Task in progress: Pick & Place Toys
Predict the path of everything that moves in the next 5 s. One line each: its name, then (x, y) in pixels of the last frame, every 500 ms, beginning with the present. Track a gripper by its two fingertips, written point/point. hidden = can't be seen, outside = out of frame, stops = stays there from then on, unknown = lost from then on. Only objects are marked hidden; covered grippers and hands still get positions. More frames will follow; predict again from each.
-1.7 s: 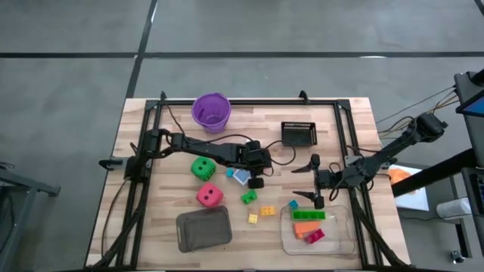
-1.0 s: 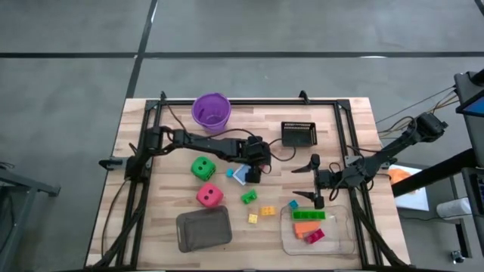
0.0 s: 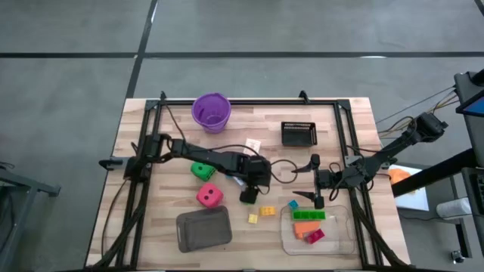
small pink block: hidden hidden hidden (262, 178) (262, 178) (274, 193) (285, 209) (290, 215) (288, 223) stops
robot's left gripper: (262, 178)/(260, 190) (262, 165)/(262, 177) (262, 167)/(261, 179) (261, 168)/(261, 180) (261, 170)/(261, 176) (278, 178)/(278, 185) (290, 207)/(288, 215) (295, 214)/(293, 222) (293, 209)/(288, 227) (281, 208)/(275, 223) (264, 198)/(261, 211)
robot's right gripper: (292, 191)/(291, 173) (292, 191)/(291, 173) (292, 191)/(291, 173) (292, 191)/(291, 173) (292, 191)/(291, 172) (301, 190)/(300, 171) (307, 185)/(307, 166) stops

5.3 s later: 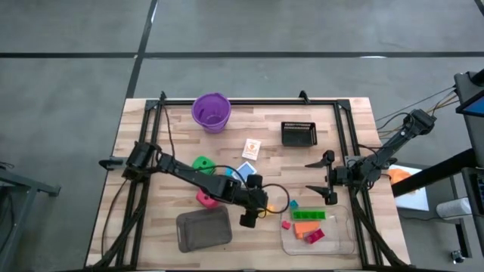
yellow-orange rectangular brick: (268, 211) (268, 211) (268, 211) (267, 211) (266, 213) (266, 215) hidden hidden (275, 174) stops
robot's left gripper: (266, 197)/(264, 210) (269, 193)/(267, 207) (271, 198)/(268, 219) (272, 199)/(269, 219) (267, 199)/(265, 218) (268, 200)/(267, 218) (267, 203)/(266, 210) (266, 194)/(266, 201) (272, 171)/(272, 178) (273, 164)/(273, 170) (273, 167)/(274, 173)
robot's right gripper: (305, 185)/(305, 167) (305, 185)/(305, 167) (305, 185)/(305, 167) (305, 184)/(305, 166) (305, 184)/(305, 166) (304, 184)/(305, 165) (304, 184)/(304, 166) (304, 184)/(304, 166) (302, 173)/(302, 160) (288, 173)/(290, 161) (270, 176)/(273, 164)

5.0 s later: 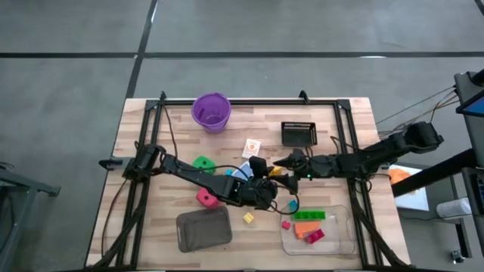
yellow-orange rectangular brick: (275, 172) (275, 171) (275, 170) (275, 175) (275, 180) (277, 189) (289, 213) (302, 228) (304, 230) stops
robot's left gripper: (273, 167)/(274, 173) (273, 168)/(274, 174) (272, 167)/(272, 173) (271, 170)/(274, 189) (264, 191)/(263, 209) (228, 175)/(227, 193) (227, 172)/(227, 190) (227, 172)/(227, 190) (227, 171)/(227, 189) (227, 171)/(227, 189) (239, 172)/(241, 188)
robot's right gripper: (270, 176)/(273, 164) (270, 174)/(271, 169) (270, 174)/(270, 171) (271, 176)/(271, 173) (270, 178)/(270, 175) (275, 193)/(274, 190) (290, 217)/(289, 213) (304, 230)/(304, 226) (307, 231)/(305, 223) (304, 228)/(303, 214) (294, 214)/(296, 200)

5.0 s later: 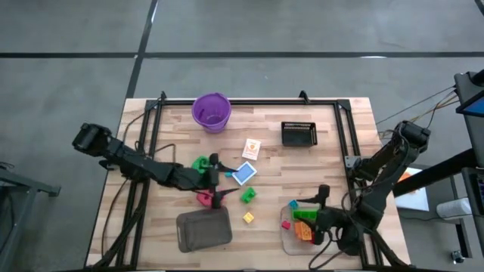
robot's left gripper: (239, 172)/(241, 188) (265, 177)/(265, 192) (282, 184)/(280, 199) (290, 187)/(288, 202) (285, 180)/(285, 194) (274, 178)/(274, 185) (247, 177)/(247, 177) (242, 174)/(242, 174) stops
robot's right gripper: (294, 214)/(296, 200) (299, 200)/(302, 186) (305, 190)/(308, 177) (305, 191)/(308, 177) (306, 183)/(311, 171) (314, 179)/(316, 175) (305, 189)/(305, 189) (303, 199)/(303, 199) (291, 202)/(291, 202) (287, 193)/(287, 193) (292, 203)/(292, 202)

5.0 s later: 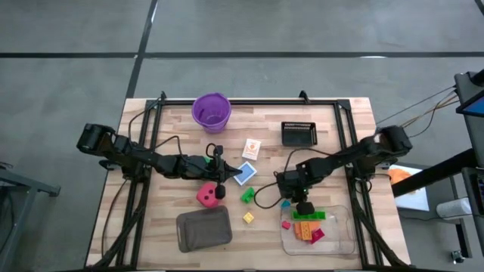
blue square brick: (285, 204) (276, 207) (274, 208) (274, 208) (274, 208) (274, 208) (274, 208) (274, 208) hidden hidden hidden
robot's left gripper: (242, 172)/(242, 172) (242, 172)/(242, 172) (241, 173)/(241, 173) (251, 186)/(250, 194) (267, 190)/(262, 210) (271, 193)/(265, 213) (271, 196)/(268, 215) (274, 200)/(272, 219) (274, 198)/(274, 214) (274, 202)/(274, 209) (274, 201)/(274, 210)
robot's right gripper: (292, 203)/(292, 202) (274, 199)/(274, 199) (267, 189)/(267, 189) (282, 183)/(282, 183) (286, 176)/(286, 176) (283, 173)/(285, 158) (279, 178)/(282, 159) stops

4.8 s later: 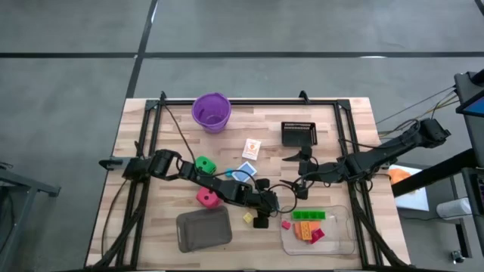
blue square brick: hidden hidden hidden hidden (282, 206) (292, 218) (292, 229) (285, 240) stops
robot's left gripper: (274, 201)/(274, 210) (274, 202)/(273, 209) (273, 201)/(272, 208) (274, 194)/(274, 201) (285, 203)/(284, 211) (297, 218)/(296, 226) (297, 216)/(293, 233) (292, 207)/(287, 226) (258, 187)/(260, 204) (247, 182)/(252, 196) (246, 187)/(250, 201)
robot's right gripper: (280, 179)/(282, 160) (280, 179)/(282, 160) (283, 175)/(286, 155) (302, 169)/(303, 150) stops

